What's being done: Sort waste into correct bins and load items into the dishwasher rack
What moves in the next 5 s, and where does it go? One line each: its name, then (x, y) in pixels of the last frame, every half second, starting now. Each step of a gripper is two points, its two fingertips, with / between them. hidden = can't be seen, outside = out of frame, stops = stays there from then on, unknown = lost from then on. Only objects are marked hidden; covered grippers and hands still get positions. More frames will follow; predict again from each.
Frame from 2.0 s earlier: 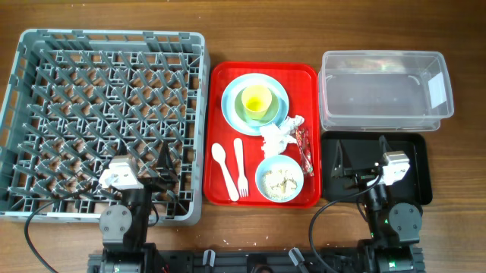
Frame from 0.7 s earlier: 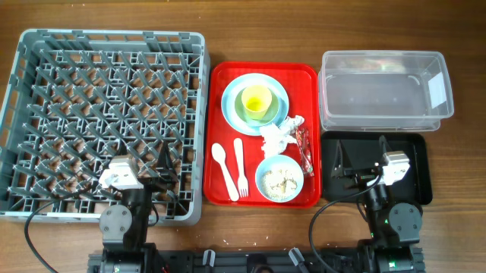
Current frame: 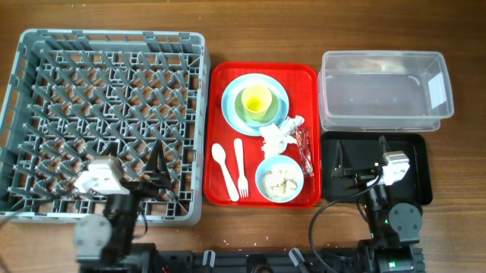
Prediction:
robot's left gripper: (114, 142)/(156, 141) (166, 132)/(167, 132) (226, 164)/(237, 163) (222, 175)/(230, 173) (225, 160)/(225, 160) (177, 131)/(177, 131) (166, 137)/(179, 138) (230, 150)/(241, 150) (237, 170)/(246, 170) (221, 156)/(221, 156) (147, 127)/(147, 127)

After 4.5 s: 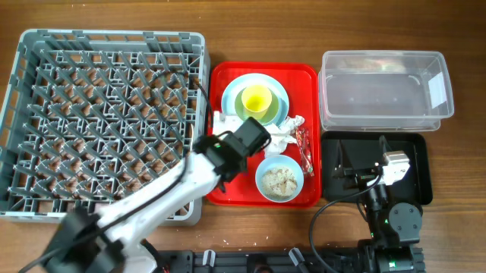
small light blue bowl: (279, 178) (279, 178) (279, 178) (279, 178) (279, 178) (279, 178) (279, 178) (279, 178) (259, 176) (251, 175) (251, 175)
robot's left gripper: (221, 156)/(221, 156) (147, 127)/(147, 127) (152, 136)/(173, 137) (170, 132)/(209, 127) stops
robot's right gripper: (340, 141)/(380, 138) (340, 141)/(380, 138) (340, 141)/(380, 138) (340, 141)/(380, 138) (340, 141)/(380, 138) (341, 150)/(378, 146) (328, 140)/(336, 141) (314, 175)/(314, 175) (285, 190)/(288, 190) (296, 147)/(308, 146) (299, 152)/(308, 151)

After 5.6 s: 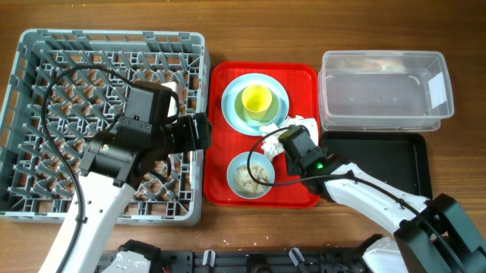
red candy wrapper: hidden (368, 70) (382, 109) (385, 112) stops
crumpled white napkin: (280, 136) (280, 136) (280, 136) (280, 136) (293, 121) (321, 96) (371, 86) (372, 90) stops
small light blue bowl: (251, 175) (251, 175) (251, 175) (251, 175) (251, 175) (251, 175) (251, 175) (251, 175) (260, 169) (281, 156) (285, 154)
robot's right gripper: (302, 152)/(302, 151) (348, 89)/(348, 89) (367, 69)/(400, 83) (271, 139)/(296, 124) (270, 144)/(289, 134) (336, 94)/(337, 94) (336, 85)/(369, 87) (255, 173)/(256, 173) (263, 167)/(264, 167) (296, 136)/(302, 136) (276, 153)/(292, 149)

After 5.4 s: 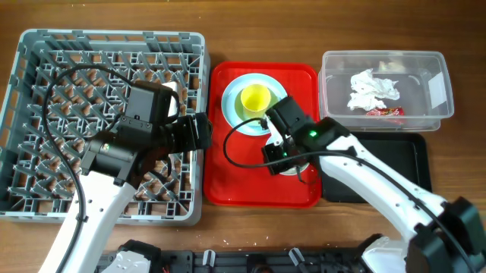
small light blue bowl: (289, 152) (289, 153) (290, 157) (295, 159) (301, 159) (379, 148) (374, 144) (379, 137) (381, 135) (343, 139) (290, 150)
robot's right gripper: (266, 163)/(281, 157) (273, 172)/(282, 169) (268, 169)/(274, 168) (274, 172)/(275, 172) (283, 163)/(283, 163) (364, 139)/(364, 139) (375, 136)/(375, 136) (389, 130)/(389, 130) (390, 129)/(390, 130) (375, 132)/(375, 132) (265, 161)/(265, 161)

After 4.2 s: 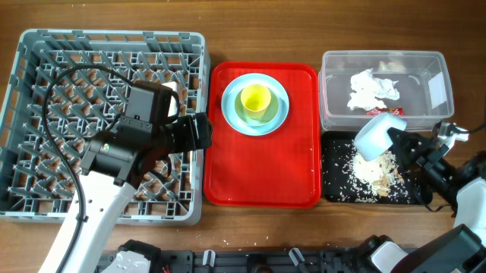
small light blue bowl: (380, 136) (318, 141) (274, 158) (267, 161) stops
robot's left gripper: (170, 132)/(209, 127) (170, 132)/(209, 127) (170, 132)/(209, 127) (170, 132)/(209, 127) (170, 132)/(209, 127) (170, 132)/(209, 127) (172, 123)/(211, 118) (260, 114)/(276, 117) (266, 89)/(275, 90) (266, 102)/(273, 104) (268, 103)/(270, 103)
robot's right gripper: (389, 130)/(389, 130) (329, 132)/(329, 132) (252, 164)/(257, 163) (300, 139)/(322, 138) (393, 166)/(421, 190) (419, 161)/(401, 194) (424, 161)/(396, 194) stops

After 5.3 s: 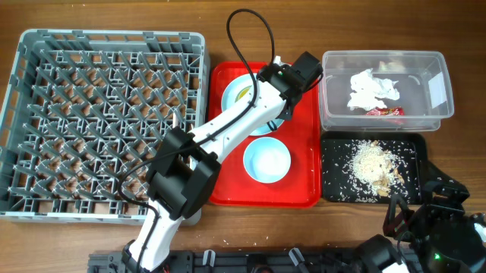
yellow cup: (253, 99) (245, 79) (213, 67) (197, 86) (183, 98) stops
robot's left gripper: (266, 104)/(266, 104) (263, 77)/(263, 77) (198, 52)/(198, 52) (201, 70)/(201, 70) (173, 88)/(181, 77) (170, 75)/(170, 75) (185, 90)/(185, 90) (183, 99)/(183, 99) (183, 74)/(200, 69) (282, 160)/(298, 166) (287, 171)/(287, 171)

